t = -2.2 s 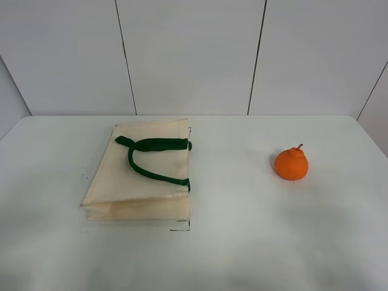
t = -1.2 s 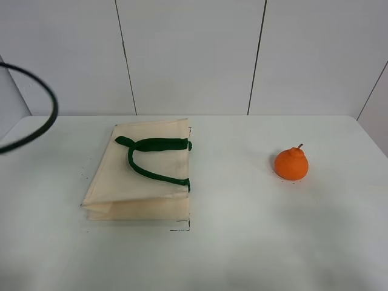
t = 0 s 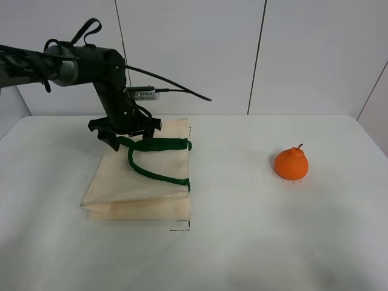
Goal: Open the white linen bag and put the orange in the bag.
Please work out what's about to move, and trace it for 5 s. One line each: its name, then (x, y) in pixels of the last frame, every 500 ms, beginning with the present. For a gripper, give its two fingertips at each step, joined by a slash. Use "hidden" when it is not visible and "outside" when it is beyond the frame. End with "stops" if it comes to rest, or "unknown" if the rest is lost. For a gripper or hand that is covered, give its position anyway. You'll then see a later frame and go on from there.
white linen bag with green handles: (142, 172) (142, 172) (142, 172) (142, 170) (142, 165) (143, 158) (143, 152) stops
orange with stem: (291, 164) (291, 164) (291, 164) (291, 164) (291, 164) (291, 164) (291, 164) (292, 165) (291, 147) (251, 115) (175, 104)
left gripper: (116, 151)/(148, 145) (123, 168)/(153, 167) (138, 169)/(144, 169) (130, 127)/(135, 127) (126, 98)/(131, 97) (123, 71)/(128, 70) (121, 44)/(126, 44) (121, 44)/(126, 44) (119, 45)/(125, 44) (117, 43)/(123, 43) (115, 40)/(121, 39)
right gripper: outside outside outside outside outside outside (290, 139)/(330, 137) (288, 157)/(312, 153) (286, 149)/(300, 143) (247, 116)/(262, 112) (171, 106)/(186, 102)

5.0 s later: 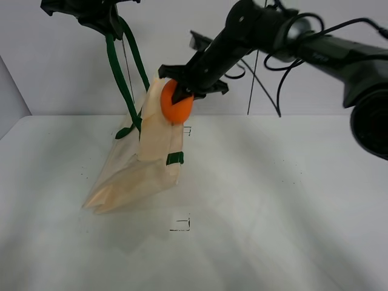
white linen bag with green handles: (142, 152) (138, 150) (140, 151) (141, 151) (143, 151) (144, 152) (144, 152) (144, 152) (144, 156) (144, 161) (144, 166)
orange with stem: (176, 102) (154, 129) (150, 142) (149, 146) (148, 151) (147, 153) (147, 153) (147, 153) hidden hidden hidden
left gripper: (115, 40)/(121, 39) (115, 40)/(121, 39) (115, 40)/(121, 39) (115, 40)/(121, 39) (115, 40)/(121, 39) (115, 40)/(121, 39) (115, 40)/(121, 39) (115, 40)/(121, 39) (124, 57)/(130, 56) (135, 76)/(141, 75) (146, 95)/(152, 95)
right gripper: (173, 104)/(187, 100) (151, 129)/(165, 126) (138, 130)/(169, 135) (188, 129)/(220, 132) (238, 128)/(271, 128) (274, 125)/(310, 124) (293, 119)/(333, 120) (342, 169)/(382, 169) outside outside outside

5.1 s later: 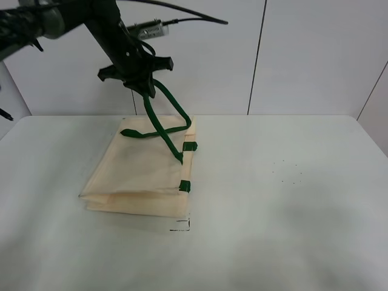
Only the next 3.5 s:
left gripper: (148, 98)/(153, 98) (132, 119)/(156, 119) (111, 103)/(136, 105) (80, 101)/(106, 101) (37, 111)/(67, 111) (0, 126)/(35, 127) outside outside

